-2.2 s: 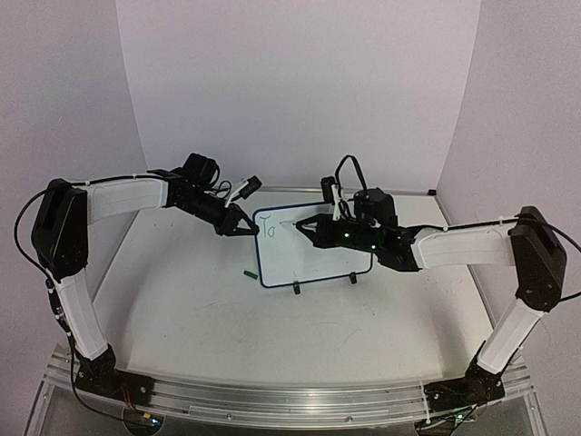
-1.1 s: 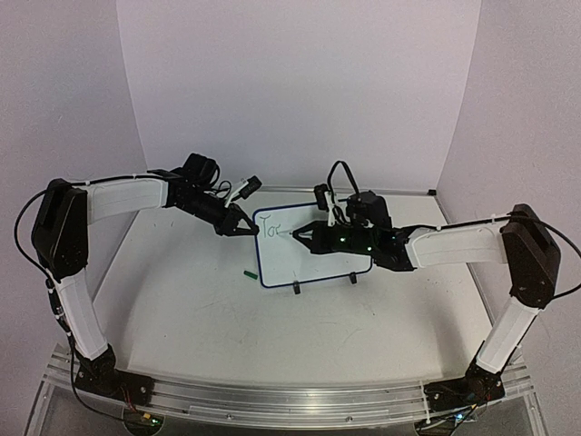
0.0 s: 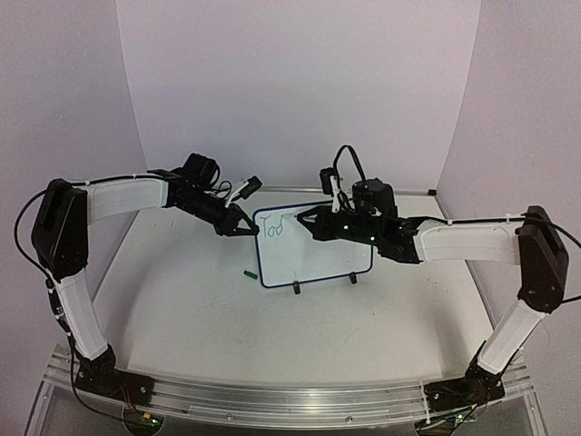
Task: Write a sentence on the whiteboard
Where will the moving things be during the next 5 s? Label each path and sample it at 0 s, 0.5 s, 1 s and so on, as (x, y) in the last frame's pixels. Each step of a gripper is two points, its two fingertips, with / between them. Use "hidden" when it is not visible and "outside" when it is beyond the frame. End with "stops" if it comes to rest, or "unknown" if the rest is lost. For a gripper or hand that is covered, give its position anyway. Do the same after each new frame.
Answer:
white marker: (300, 216) (299, 220) (302, 225) (305, 227) (306, 226) (304, 226) (303, 230) (304, 230) (305, 228) stops
right gripper: (297, 219)/(298, 214) (296, 222)/(297, 218) (299, 228)/(300, 224) (302, 229)/(303, 225) (304, 228)/(305, 224) (302, 228)/(303, 224) (300, 233)/(301, 228) (302, 232)/(303, 228) (303, 230)/(304, 226) stops

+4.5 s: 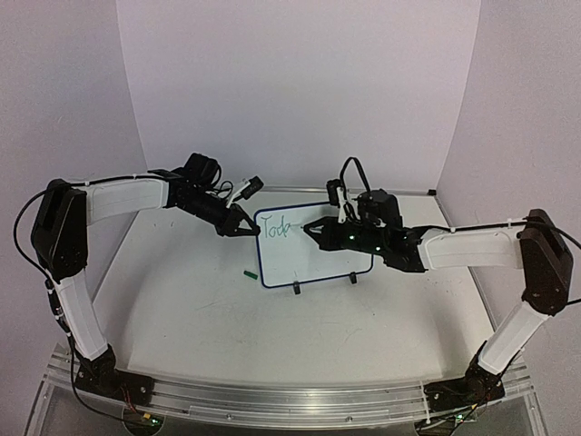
white marker: (306, 227) (308, 225) (310, 223) (309, 223) (311, 228) (314, 227) (318, 221) (311, 235) (309, 243) (318, 225) (320, 218)
right gripper: (303, 230)/(304, 225) (305, 227)/(306, 223) (307, 225)/(308, 221) (306, 224)/(307, 221) (308, 230)/(309, 226) (311, 229)/(312, 225) (315, 224)/(316, 219) (308, 238)/(309, 233) (306, 245)/(307, 241) (315, 227)/(316, 223) (318, 220)/(319, 215)

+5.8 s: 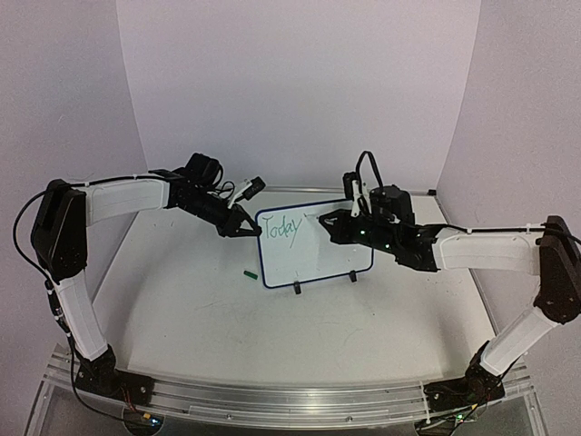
white marker: (320, 218) (320, 221) (330, 222) (330, 222) (324, 227) (326, 229) (331, 232) (328, 237) (332, 222) (340, 224) (346, 233)
right gripper: (318, 221)/(319, 216) (318, 223)/(319, 219) (327, 224)/(328, 221) (327, 224)/(328, 220) (322, 228)/(323, 225) (324, 231)/(325, 226) (328, 234)/(329, 230) (325, 239)/(326, 235) (329, 223)/(330, 219) (338, 225)/(339, 221) (343, 235)/(344, 231)

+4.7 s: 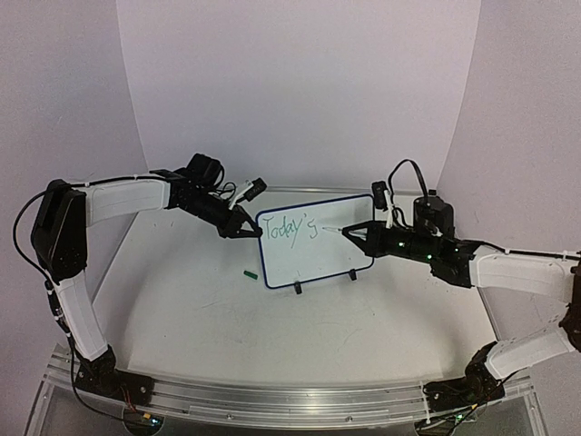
white marker: (344, 231) (347, 233) (348, 230) (346, 227) (344, 223) (347, 224) (349, 224) (350, 223) (352, 229) (358, 219) (347, 242)
right gripper: (341, 233)/(342, 229) (344, 235)/(345, 231) (346, 232)/(347, 227) (344, 229)/(345, 224) (341, 225)/(342, 221) (345, 227)/(345, 222) (346, 227)/(347, 222) (347, 226)/(348, 222) (349, 230)/(350, 226) (356, 221)/(357, 217) (344, 244)/(345, 240)

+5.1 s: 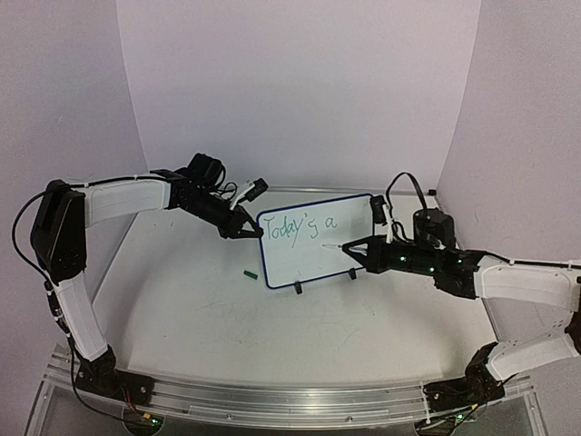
white marker: (344, 247) (298, 264) (290, 256) (291, 259) (292, 267) (295, 265) (299, 269) (296, 269) (300, 264) (303, 262) (306, 259)
right gripper: (341, 250)/(342, 245) (295, 266)/(296, 262) (287, 258)/(288, 253) (288, 261)/(289, 257) (289, 269)/(290, 265) (292, 268)/(293, 263) (296, 271)/(297, 267) (293, 271)/(294, 267) (297, 265)/(298, 261) (300, 263)/(301, 259) (303, 261)/(304, 258)

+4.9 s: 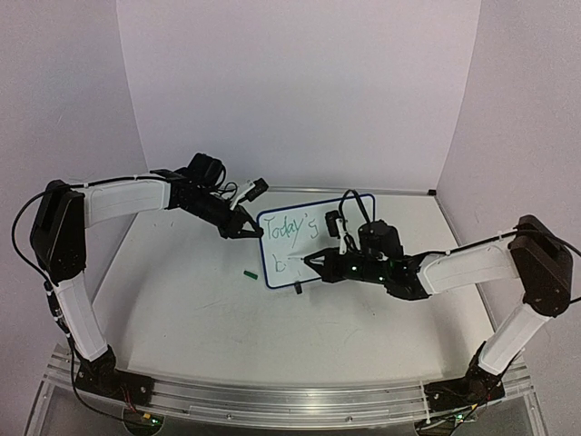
white marker: (306, 260) (305, 255) (305, 263) (309, 264) (313, 261) (315, 261) (316, 261) (312, 262) (309, 265) (316, 272) (320, 259)
right gripper: (303, 262)/(304, 258) (302, 257)/(303, 253) (302, 265)/(303, 261) (307, 267)/(308, 263) (310, 263)/(311, 259) (312, 263)/(312, 259) (313, 263)/(314, 260) (309, 264)/(310, 260) (305, 267)/(306, 263) (313, 273)/(314, 269) (317, 261)/(318, 256)

